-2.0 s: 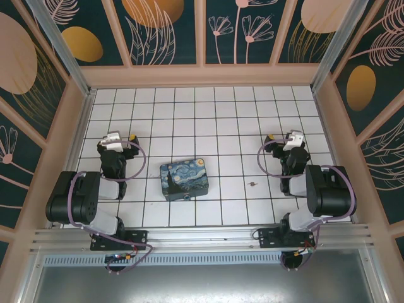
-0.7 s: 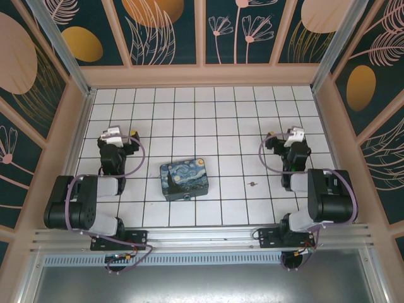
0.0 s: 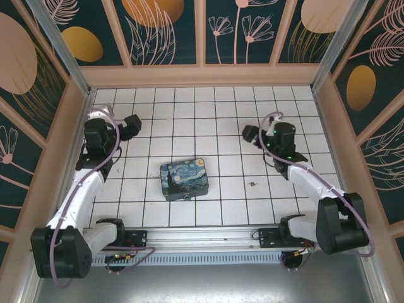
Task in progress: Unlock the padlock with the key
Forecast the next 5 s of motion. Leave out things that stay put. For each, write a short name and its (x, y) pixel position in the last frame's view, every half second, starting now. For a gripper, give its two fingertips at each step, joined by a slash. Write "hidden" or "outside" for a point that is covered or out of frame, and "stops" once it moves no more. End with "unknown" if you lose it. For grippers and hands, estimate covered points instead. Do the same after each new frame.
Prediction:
Starry Night patterned box: (184, 179) (184, 179) (184, 179) (187, 172) (193, 161) (196, 154) stops
small blue padlock: (187, 199) (187, 199) (187, 199) (190, 192) (193, 180) (196, 172) stops
robot's left gripper: (117, 124)/(135, 117) (145, 167)/(158, 159) (156, 176)/(168, 169) (163, 176)/(174, 168) (172, 153)/(183, 145) (173, 146)/(185, 138) (162, 134)/(178, 127) (151, 128)/(169, 122) (156, 130)/(172, 124) (158, 131)/(173, 124) (161, 132)/(176, 125)
robot's right gripper: (246, 128)/(261, 135) (210, 157)/(223, 161) (201, 164)/(215, 168) (199, 168)/(209, 171) (208, 150)/(216, 155) (208, 143)/(221, 151) (237, 152)/(251, 162) (242, 164)/(256, 173) (240, 172)/(254, 179) (230, 180)/(244, 185) (236, 182)/(249, 188)

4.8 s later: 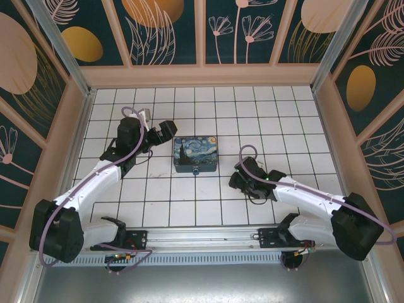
robot's left gripper: (159, 132)/(175, 125) (161, 134)/(176, 127) (162, 134)/(176, 127) (162, 134)/(177, 126) (163, 135)/(177, 127) (164, 135)/(178, 126) (165, 136)/(178, 127) (165, 137)/(178, 128) (165, 137)/(178, 128) (166, 138)/(179, 129) (175, 135)/(183, 125)
robot's right gripper: (235, 182)/(248, 188) (234, 183)/(248, 187) (233, 187)/(245, 190) (233, 191)/(246, 194) (238, 188)/(249, 194) (243, 196)/(251, 200) (247, 197)/(251, 200) (241, 190)/(242, 190) (235, 182)/(235, 182) (232, 176)/(232, 176) (216, 148)/(216, 148)

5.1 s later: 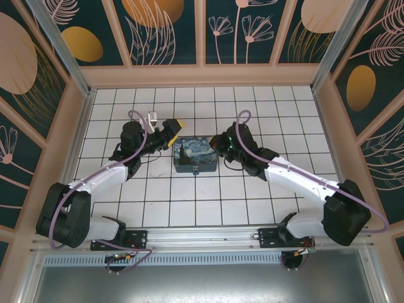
small metal key: hidden (196, 125) (192, 124) (190, 125) (188, 125) (187, 126) (187, 126) (187, 126) (186, 128) stops
robot's left gripper: (177, 134)/(183, 125) (181, 131)/(182, 121) (186, 130)/(185, 121) (187, 130)/(186, 121) (187, 129)/(186, 122) (187, 127)/(186, 124) (186, 125)/(186, 125) (186, 130)/(185, 122) stops
robot's right gripper: (212, 141)/(212, 141) (198, 126)/(198, 126) (194, 125)/(194, 125) (190, 126)/(190, 126) (189, 126)/(189, 126) (189, 126)/(189, 126) (189, 126)/(189, 126) (190, 126)/(190, 126) (187, 129)/(187, 129) stops

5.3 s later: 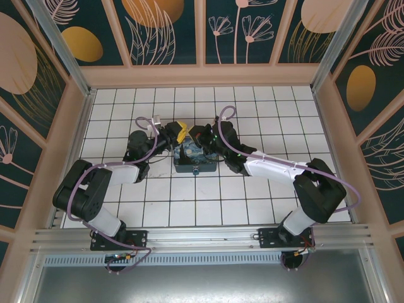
small metal key: (187, 129) (187, 129) (188, 129) (190, 130) (192, 132) (193, 134) (194, 136) stops
robot's left gripper: (186, 130)/(186, 125) (186, 129)/(186, 126) (186, 127)/(186, 127) (186, 128)/(186, 128) (191, 129)/(191, 128) (194, 135)/(194, 134) stops
robot's right gripper: (189, 131)/(189, 131) (189, 131)/(189, 131) (189, 131)/(189, 131) (195, 126)/(198, 131) (215, 132)/(221, 137) (201, 137)/(206, 140) (195, 138)/(198, 141) (200, 135)/(203, 137) (197, 137)/(198, 138) stops

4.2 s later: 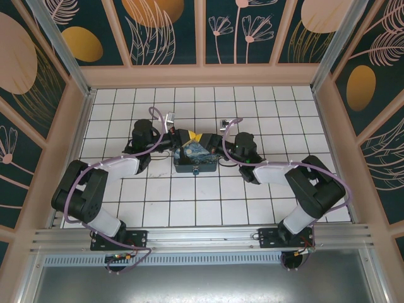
small metal key: (195, 136) (194, 137) (193, 139) (192, 140) (190, 140) (187, 139) (187, 138) (187, 138) (188, 138) stops
robot's left gripper: (195, 136)/(195, 136) (195, 136)/(195, 136) (193, 136)/(195, 134) (187, 138)/(190, 132) (186, 135)/(187, 131) (186, 136)/(186, 133) (186, 134)/(186, 134) (186, 134)/(186, 134) (188, 132)/(188, 132) stops
robot's right gripper: (197, 136)/(198, 138) (196, 137)/(197, 138) (194, 138)/(194, 138) (197, 141)/(197, 141) (193, 140)/(193, 140) (190, 139)/(190, 139) (188, 138)/(190, 141) (200, 125)/(212, 136) (210, 125)/(224, 134) (200, 133)/(205, 137) (194, 137)/(196, 139)

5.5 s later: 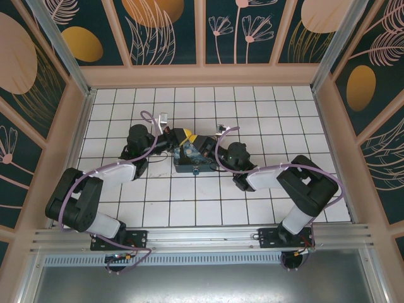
small metal key: (191, 137) (189, 138) (187, 140) (197, 146) (203, 147) (203, 149) (203, 151) stops
robot's left gripper: (191, 133)/(191, 133) (190, 133)/(190, 132) (187, 136)/(190, 130) (176, 150)/(185, 145) (182, 178)/(193, 177) (184, 173)/(195, 174) (187, 174)/(197, 175) (188, 172)/(199, 175) (194, 169)/(204, 172) (198, 169)/(208, 172) (199, 169)/(208, 172)
robot's right gripper: (191, 137)/(193, 138) (191, 138)/(191, 138) (192, 139)/(192, 139) (201, 144)/(201, 144) (206, 145)/(206, 145) (207, 148)/(207, 148) stops

